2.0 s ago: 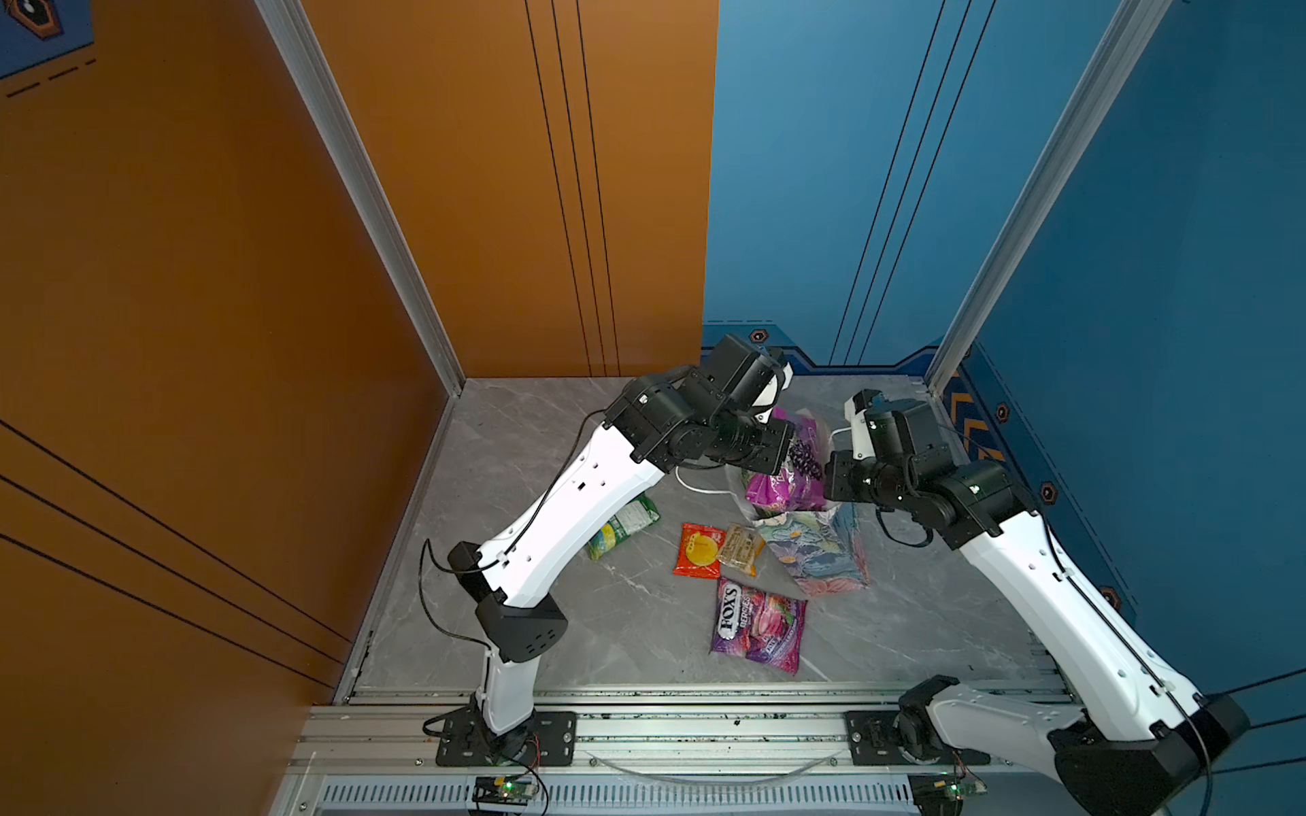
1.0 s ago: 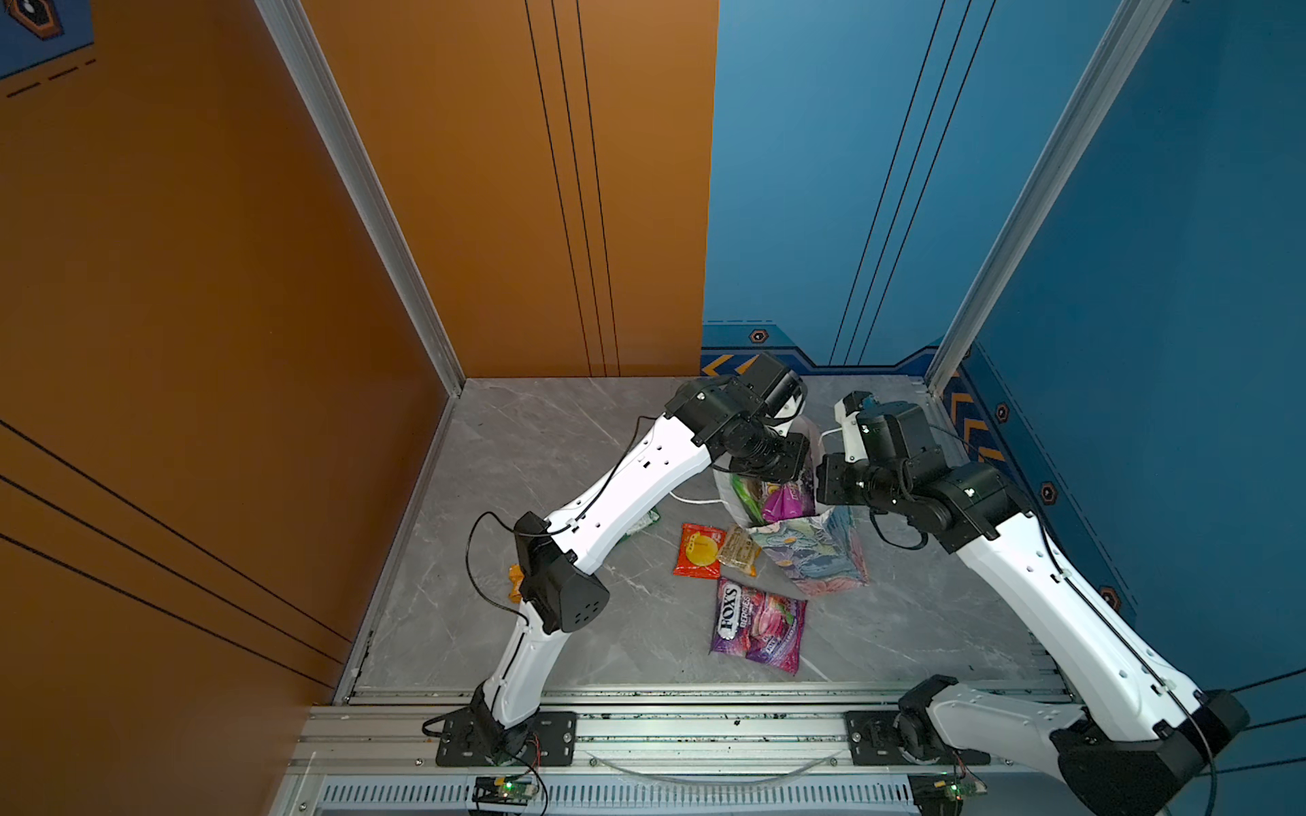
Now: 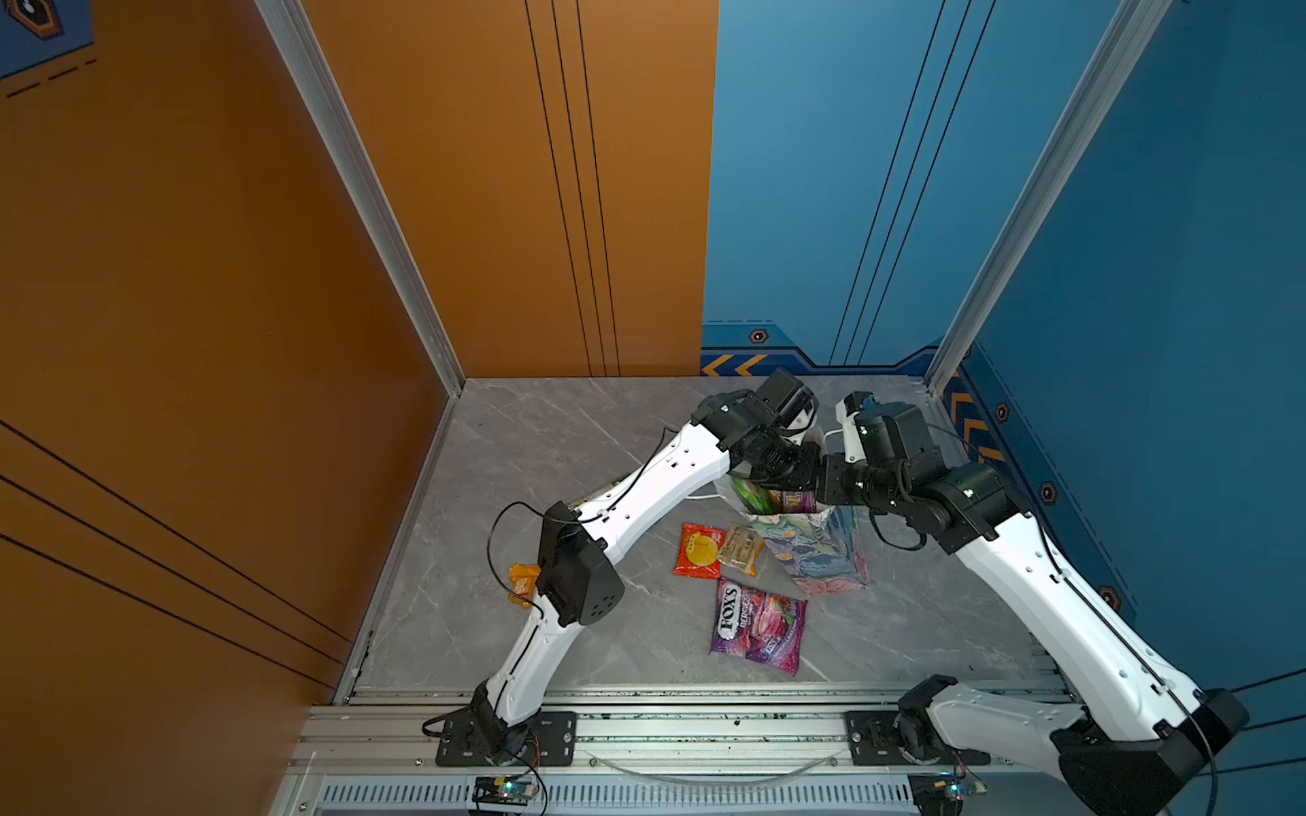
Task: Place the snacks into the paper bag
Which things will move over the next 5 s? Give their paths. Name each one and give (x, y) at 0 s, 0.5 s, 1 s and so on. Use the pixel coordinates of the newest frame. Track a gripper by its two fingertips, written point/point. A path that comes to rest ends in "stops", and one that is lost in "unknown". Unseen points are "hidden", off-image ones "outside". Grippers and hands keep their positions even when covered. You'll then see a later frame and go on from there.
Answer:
magenta grape snack pouch: (796, 506) (798, 508) (807, 509) (817, 511) stops
robot's left gripper: (812, 486)/(819, 486) (797, 479)/(818, 481) (761, 454)/(796, 459) (668, 456)/(706, 461) (560, 500)/(598, 489) (609, 511)/(647, 505) (624, 495)/(662, 501) (627, 504)/(656, 516) (623, 521)/(635, 527) stops
robot's right gripper: (820, 471)/(821, 471) (824, 470)/(825, 470) (839, 468)/(840, 468) (852, 471)/(854, 471) stops

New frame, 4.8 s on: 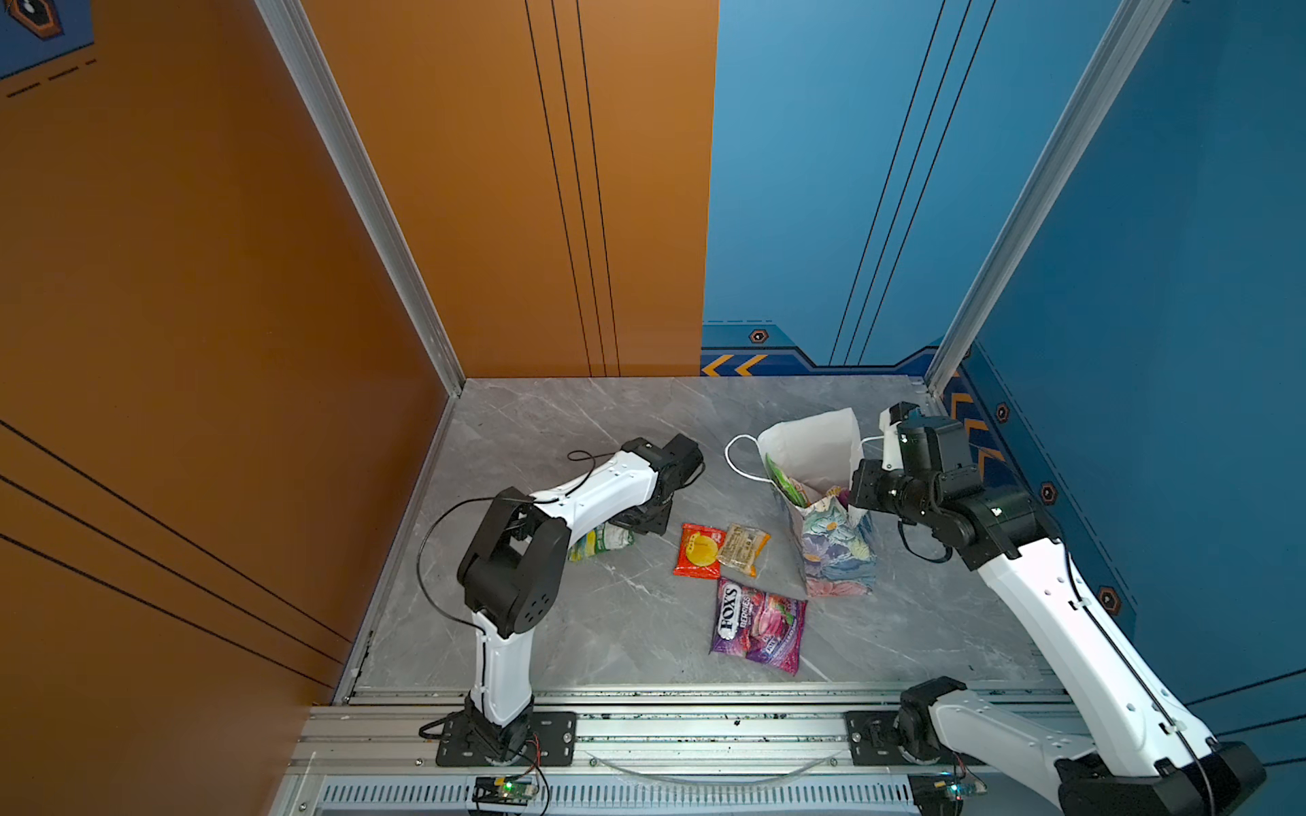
colorful paper bag: (818, 502) (818, 502) (825, 503) (835, 504) (835, 504) (833, 504) (832, 504) (836, 504) (838, 506) (841, 507) (848, 512)
green snack pouch: (604, 522) (618, 526) (631, 490) (637, 447) (733, 388) (816, 404) (847, 436) (857, 456) (859, 471) (862, 478) (872, 481)
robot's left gripper: (628, 523)/(632, 525) (631, 520)/(635, 521) (634, 517)/(638, 517) (639, 454)/(643, 453) (731, 394)/(735, 394) (816, 404)/(820, 404) (854, 430)/(858, 430) (859, 457)/(863, 457) (855, 477)/(859, 476) (857, 479)/(861, 479) (874, 478)/(878, 477)
robot's right gripper: (855, 476)/(856, 476) (855, 476)/(857, 476) (862, 475)/(863, 475) (875, 476)/(876, 477) (874, 477)/(876, 478) (874, 477)/(875, 478) (871, 478)/(872, 478) (874, 480)/(875, 480) (876, 481)/(877, 482) stops

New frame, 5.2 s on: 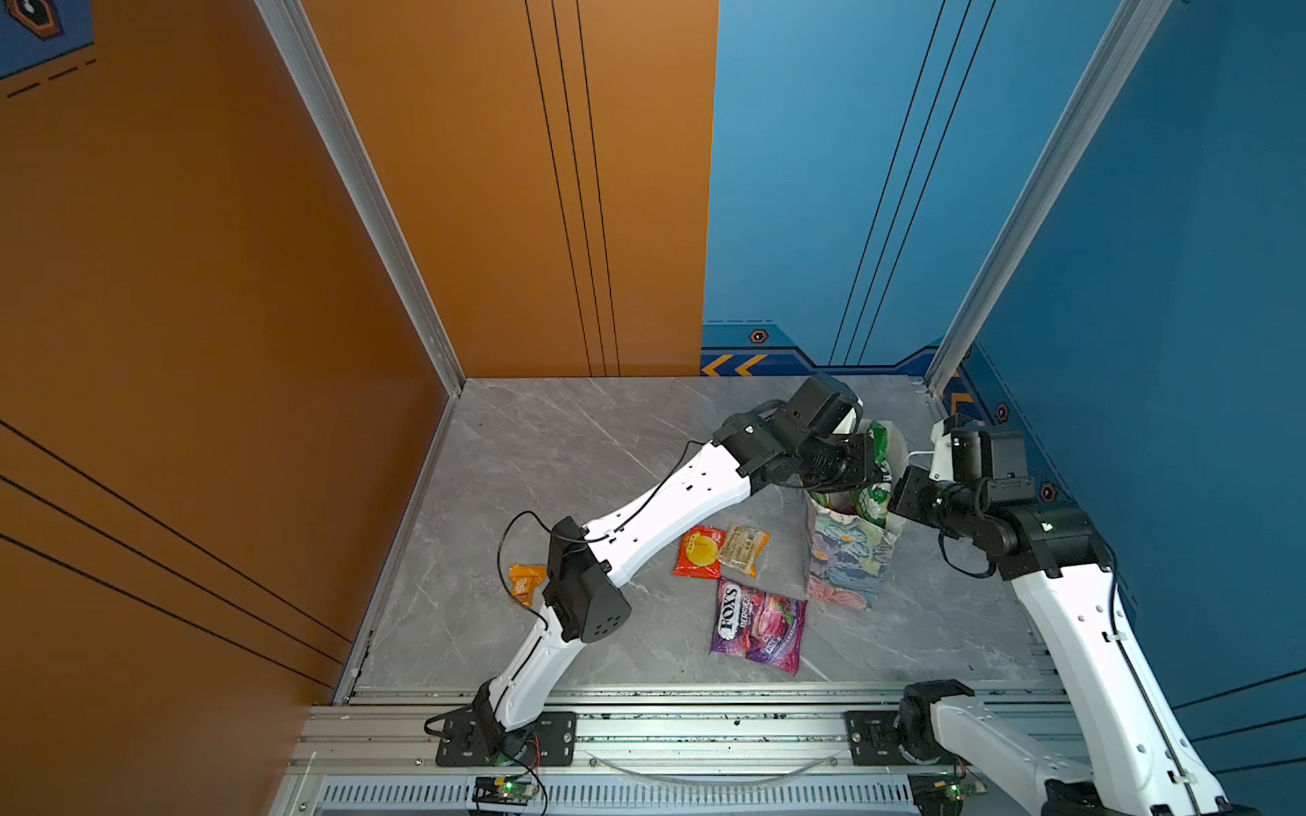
green snack pouch: (875, 481) (891, 493) (907, 506) (893, 508) (879, 508) hidden hidden hidden (872, 504) stops
robot's left gripper: (878, 478)/(883, 477) (903, 484)/(907, 483) (918, 509)/(922, 509) (889, 518)/(893, 518) (857, 506)/(861, 506) (846, 485)/(850, 485) (863, 509)/(870, 510) (839, 481)/(878, 485) (770, 465)/(817, 477) (646, 491)/(693, 501) (634, 566)/(674, 564)
robot's right gripper: (897, 489)/(899, 489) (926, 504)/(928, 504) (939, 508)/(940, 509) (938, 507)/(940, 507) (908, 492)/(909, 493) (877, 474)/(878, 475) (891, 483)/(893, 483) (902, 484)/(903, 485) (904, 488)/(905, 488) stops

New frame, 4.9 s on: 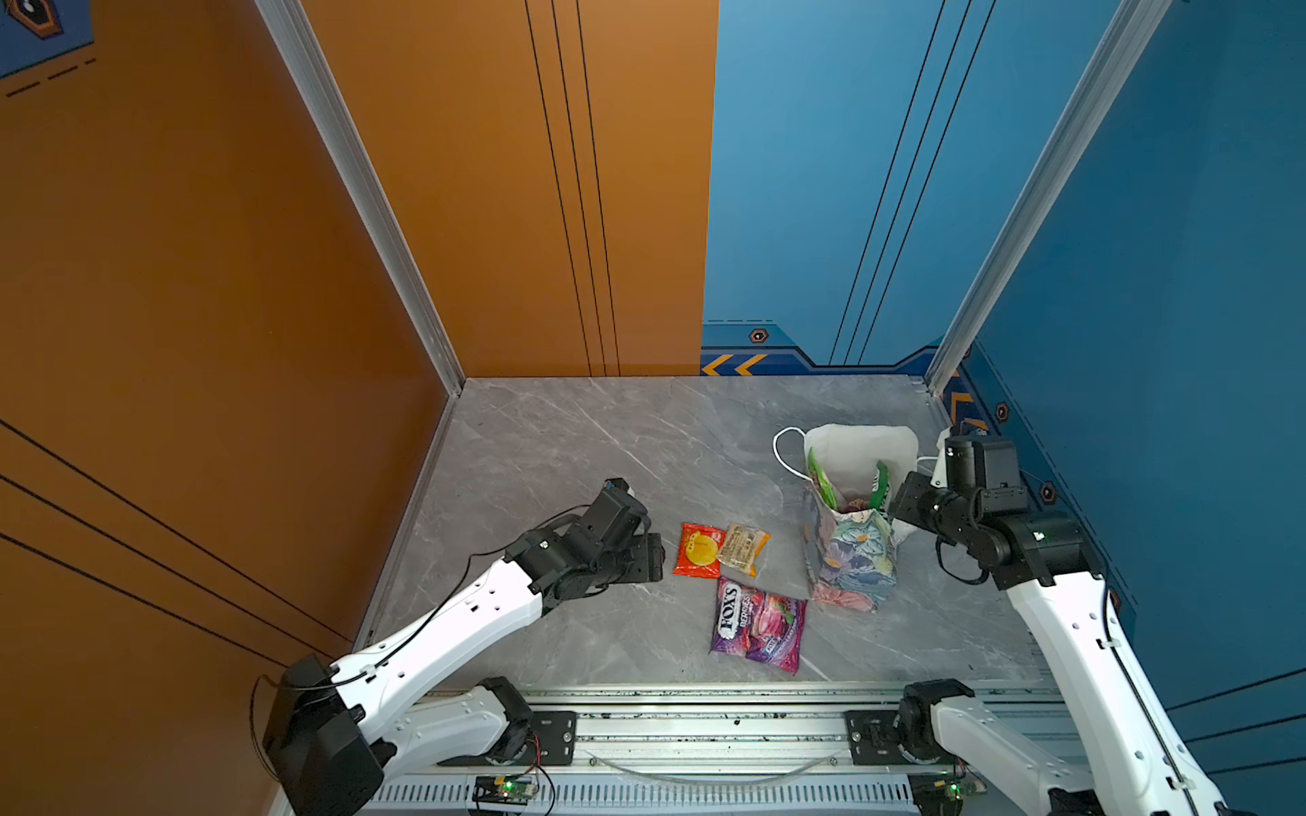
purple Fox's candy bag: (759, 624) (759, 624) (759, 624) (760, 625) (758, 625) (747, 611) (737, 578) (735, 516) (774, 450) (826, 445) (850, 455)
robot's left gripper: (623, 558)/(664, 556) (690, 609)/(729, 614) (710, 623)/(741, 625) (724, 628)/(735, 629) (733, 626)/(737, 627) (727, 620)/(730, 621) (725, 587)/(728, 588) (714, 524)/(717, 526) (751, 460)/(755, 462) (818, 433)/(822, 435) (833, 443)/(837, 444)

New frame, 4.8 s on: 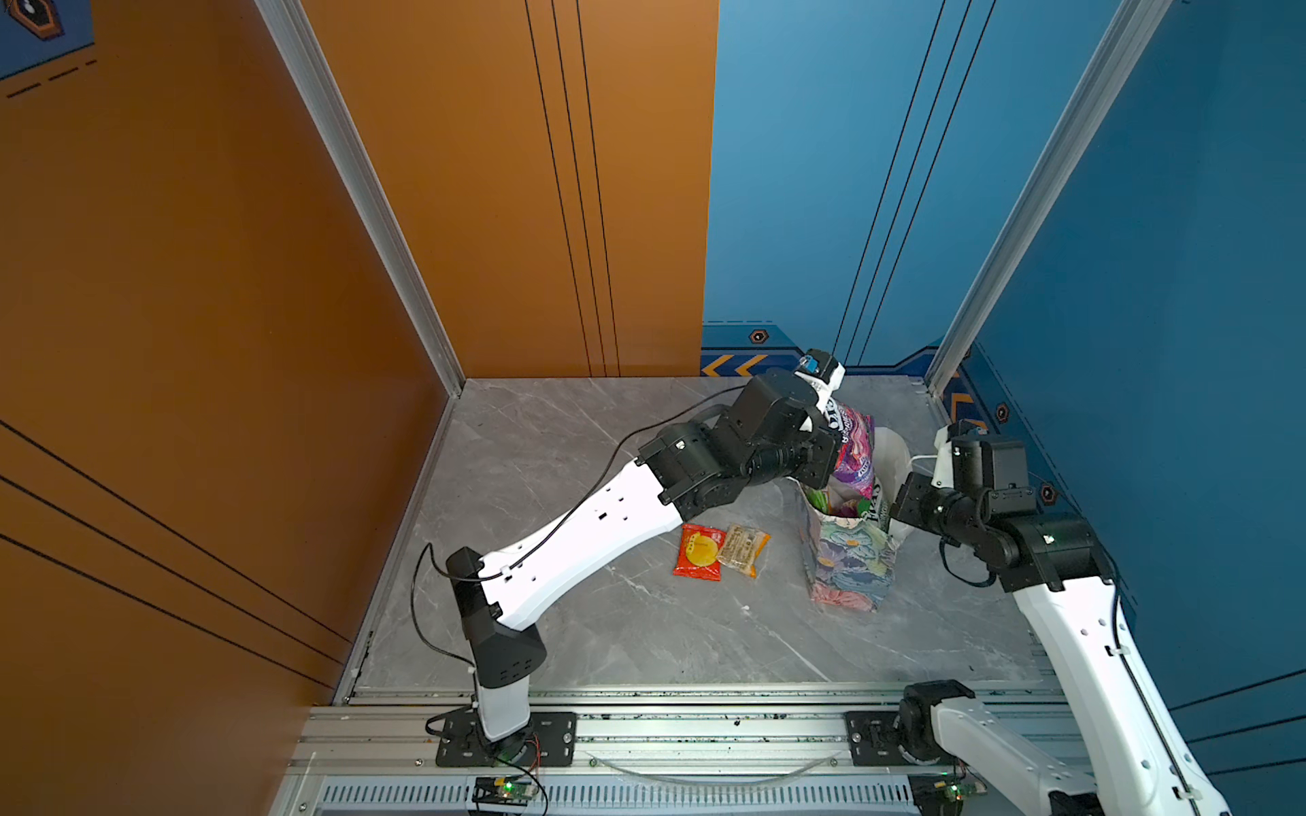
purple Fox's candy bag: (845, 451) (858, 461) (863, 475) (867, 486) (870, 497) stops
robot's left gripper: (832, 435)/(836, 437) (848, 448)/(852, 449) (863, 455)/(867, 457) (873, 474)/(876, 476) (876, 491)/(880, 492) (892, 506)/(895, 507) (894, 507)/(897, 508) (886, 504)/(898, 508) (857, 476)/(891, 492) (772, 457)/(813, 476) (655, 453)/(696, 462)

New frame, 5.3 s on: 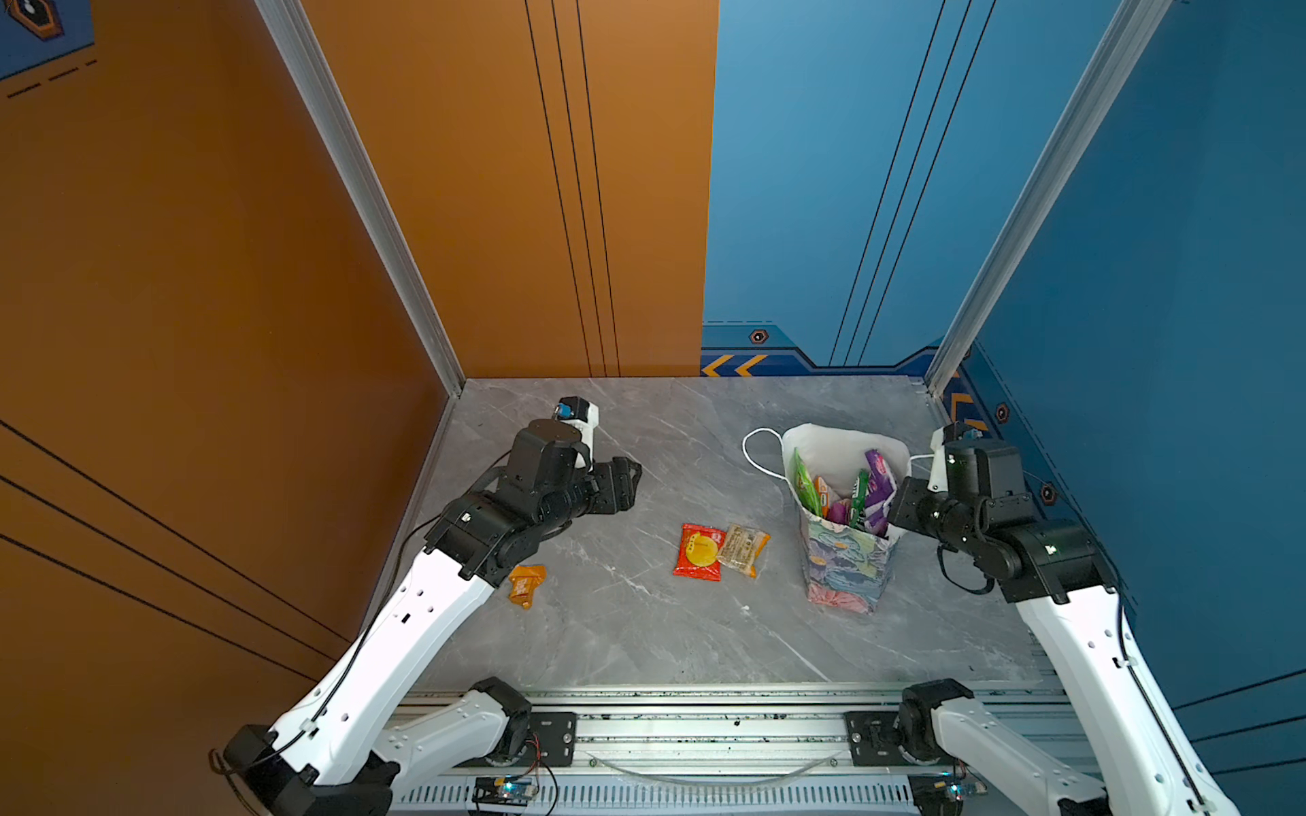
red and yellow snack packet: (700, 551) (700, 551) (700, 551) (700, 551) (700, 551) (697, 550) (691, 546) (678, 542) (657, 526) (655, 504) (678, 471)
robot's left gripper: (600, 471)/(641, 470) (603, 527)/(639, 517) (645, 555)/(680, 549) (664, 565)/(695, 562) (673, 562)/(697, 564) (679, 567)/(686, 568) (675, 566)/(677, 566) (663, 562)/(664, 562) (642, 551)/(643, 551) (629, 536)/(631, 537) (667, 496)/(669, 496)

